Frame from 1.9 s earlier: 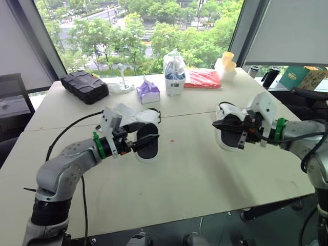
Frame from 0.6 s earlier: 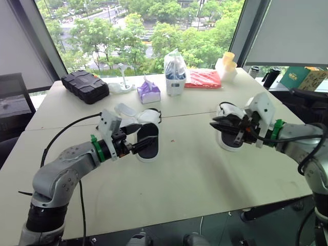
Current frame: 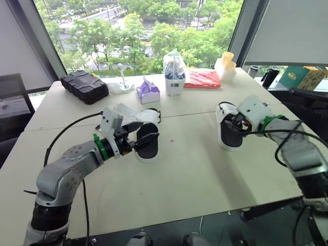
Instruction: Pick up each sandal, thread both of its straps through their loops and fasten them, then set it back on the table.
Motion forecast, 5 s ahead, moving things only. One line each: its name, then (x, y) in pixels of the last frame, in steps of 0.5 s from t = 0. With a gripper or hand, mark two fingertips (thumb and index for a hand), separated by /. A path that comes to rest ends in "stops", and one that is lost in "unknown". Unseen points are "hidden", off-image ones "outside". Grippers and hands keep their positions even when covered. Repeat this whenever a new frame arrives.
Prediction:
white sandal with black insole: (230, 126) (225, 125) (219, 120) (213, 120) (204, 145) (196, 161) (191, 160) stops
left gripper: (144, 122)/(159, 134) (145, 124)/(161, 135) (144, 126)/(159, 137) (143, 127)/(158, 138) (144, 125)/(159, 136) (148, 129)/(162, 141) (156, 140)/(165, 150) (162, 149)/(164, 153) (164, 156)/(164, 159) (166, 156)/(166, 159) (167, 156)/(167, 159)
right gripper: (225, 116)/(223, 121) (224, 108)/(215, 117) (218, 104)/(211, 116) (210, 103)/(206, 119) (197, 134)/(200, 148) (188, 151)/(196, 166) (195, 140)/(205, 159) (206, 128)/(213, 149) (211, 115)/(208, 134) (182, 127)/(181, 130) (175, 115)/(174, 116)

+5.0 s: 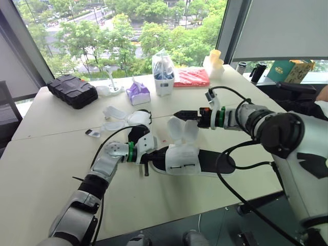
white sandal with black insole: (191, 159) (192, 159) (193, 159) (193, 160) (194, 161) (194, 161) (197, 162) stops
left gripper: (167, 156)/(167, 159) (167, 156)/(167, 159) (168, 155)/(168, 158) (169, 157)/(169, 160) (170, 158)/(170, 161) (170, 158)/(170, 161) (172, 159)/(172, 162) stops
right gripper: (174, 114)/(173, 115) (179, 98)/(178, 99) (180, 105)/(180, 106) (181, 150)/(182, 152) (187, 167)/(199, 186) (214, 177)/(227, 211) (205, 188)/(204, 207) (188, 186)/(183, 196) (188, 167)/(187, 169) (183, 138)/(182, 139) (186, 143)/(185, 144)
human hand: outside outside outside outside outside outside outside (323, 105)/(319, 101) (280, 93)/(274, 95) (285, 94)/(281, 93) (284, 96)/(279, 95)

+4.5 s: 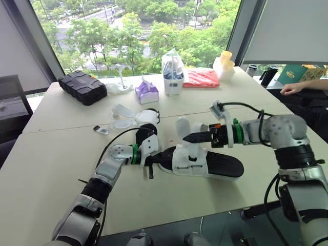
right gripper: (183, 138)/(182, 139) (186, 143)/(185, 144) (189, 148)/(188, 149) (191, 154)/(190, 155) (190, 160)/(189, 162) (189, 167)/(189, 169) (210, 162)/(213, 181) (215, 181)/(210, 198) (203, 180)/(199, 189) (195, 184)/(194, 187) (209, 219)/(208, 222)
human hand: (285, 94)/(281, 93) (284, 96)/(279, 95) (283, 98)/(277, 97) (282, 99)/(276, 98) (282, 100)/(276, 98) (282, 100)/(276, 98) (282, 100)/(276, 98) (289, 104)/(281, 104) (287, 104)/(280, 102) (283, 103)/(277, 99) (294, 105)/(285, 103)

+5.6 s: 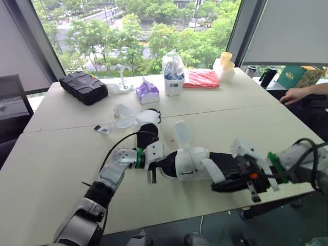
white sandal with black insole: (202, 165) (202, 165) (202, 165) (202, 165) (202, 165) (201, 161) (198, 152) (195, 147) (197, 149) (201, 169) (203, 170)
left gripper: (176, 163)/(176, 166) (176, 163)/(176, 166) (176, 163)/(176, 166) (176, 163)/(176, 166) (176, 163)/(176, 166) (176, 163)/(176, 166) (176, 163)/(176, 166) (178, 164)/(178, 167) (178, 160)/(178, 164) (176, 148)/(175, 153) (176, 165)/(175, 168)
right gripper: (212, 186)/(212, 190) (198, 148)/(195, 161) (195, 147)/(191, 162) (191, 146)/(187, 163) (187, 148)/(183, 167) (185, 146)/(181, 163) (185, 137)/(183, 143) (186, 138)/(185, 139) (184, 139)/(183, 141) (181, 148)/(180, 150) (182, 155)/(181, 156)
human hand: (285, 105)/(280, 101) (288, 105)/(281, 102) (286, 104)/(280, 101) (285, 103)/(279, 100) (288, 104)/(281, 101) (292, 104)/(284, 103) (289, 100)/(281, 102) (293, 100)/(285, 101) (300, 101)/(294, 101) (296, 100)/(286, 102) (292, 95)/(279, 99)

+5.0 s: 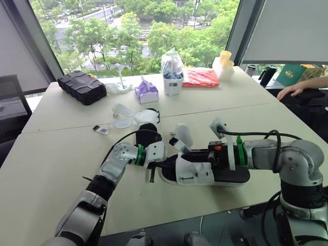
left gripper: (176, 165)/(175, 168) (179, 166)/(179, 169) (179, 168)/(179, 171) (179, 170)/(179, 173) stops
right gripper: (182, 155)/(181, 156) (186, 150)/(184, 151) (190, 147)/(189, 149) (192, 146)/(191, 147) (198, 143)/(191, 146) (207, 132)/(195, 137) (201, 123)/(191, 129) (178, 129)/(172, 133) (166, 136)/(164, 138) (171, 144)/(170, 147) (176, 152)/(176, 155)
human hand: (292, 95)/(279, 99) (292, 96)/(282, 102) (290, 94)/(279, 95) (295, 93)/(280, 86) (298, 92)/(284, 81) (296, 93)/(285, 89) (294, 95)/(289, 97) (292, 96)/(288, 97) stops

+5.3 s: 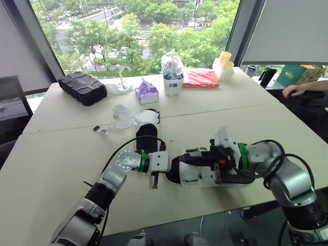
right gripper: (179, 157)/(180, 160) (189, 171)/(197, 193) (210, 187)/(218, 218) (200, 197)/(198, 216) (191, 193)/(189, 200) (189, 176)/(188, 178) (188, 156)/(187, 158) (189, 159)/(188, 161) (186, 160)/(187, 162) (193, 164)/(190, 179) (200, 167)/(194, 196)
human hand: (292, 96)/(285, 97) (293, 96)/(286, 98) (293, 96)/(286, 98) (295, 97)/(289, 99) (297, 98)/(290, 100) stops

